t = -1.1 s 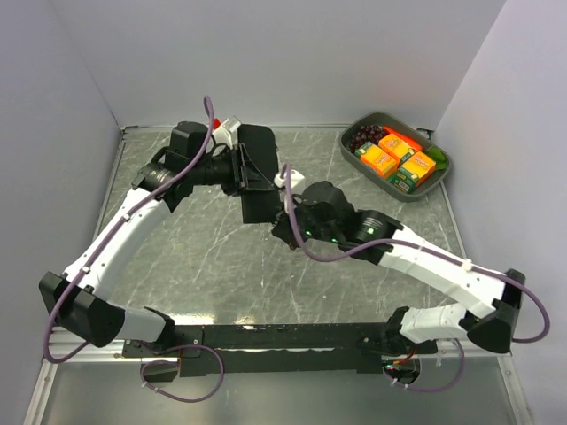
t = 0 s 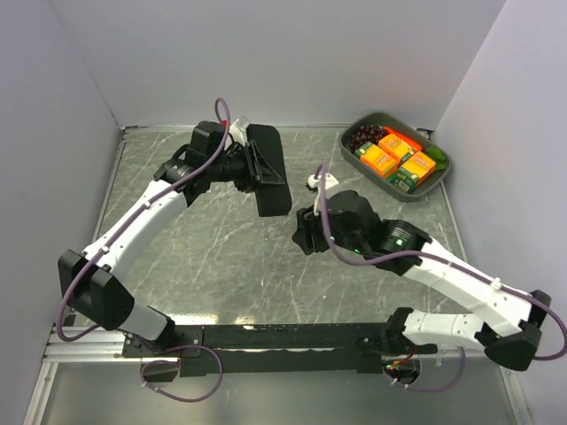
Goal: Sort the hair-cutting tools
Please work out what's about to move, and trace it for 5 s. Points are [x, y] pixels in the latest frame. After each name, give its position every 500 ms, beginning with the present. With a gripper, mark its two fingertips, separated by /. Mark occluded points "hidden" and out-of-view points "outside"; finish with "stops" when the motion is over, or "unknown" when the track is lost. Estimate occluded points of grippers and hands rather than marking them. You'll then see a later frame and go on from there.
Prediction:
black zippered case: [269, 171] [265, 171] [263, 164] [265, 163] [269, 168] [274, 173] [281, 190] [290, 210] [296, 227] [307, 247] [318, 268]
robot's left gripper: [278, 184]/[283, 182] [270, 181]/[276, 177] [272, 181]/[278, 179] [276, 171]/[280, 171] [278, 167]/[282, 168] [280, 180]/[283, 182] [292, 221]/[295, 223] [295, 234]/[297, 237] [299, 245]/[301, 249] [307, 270]/[308, 275] [314, 285]/[314, 289]
robot's right gripper: [293, 236]/[307, 228] [276, 228]/[292, 217] [276, 230]/[292, 216] [275, 227]/[290, 212] [274, 210]/[274, 209] [285, 219]/[285, 219] [313, 233]/[313, 233] [339, 208]/[339, 208] [349, 198]/[349, 198] [348, 211]/[348, 211] [349, 225]/[349, 225]

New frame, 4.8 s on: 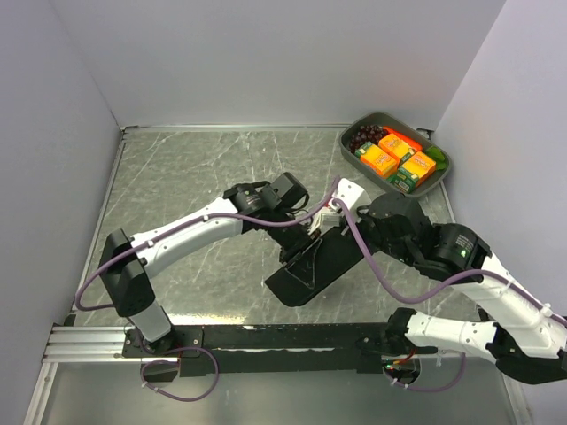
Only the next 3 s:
black zippered case: [317, 264] [320, 274] [303, 236] [283, 210] [270, 212] [266, 213] [265, 213]
robot's left gripper: [313, 283]/[314, 287] [316, 291]/[317, 296] [305, 254]/[308, 257] [285, 223]/[291, 222] [267, 221]/[277, 218] [246, 205]/[273, 200] [205, 185]/[236, 177]
robot's right gripper: [349, 224]/[349, 224] [350, 226]/[358, 217] [365, 234]/[391, 220] [331, 253]/[362, 243] [324, 250]/[355, 245] [324, 245]/[355, 241] [328, 203]/[360, 203]

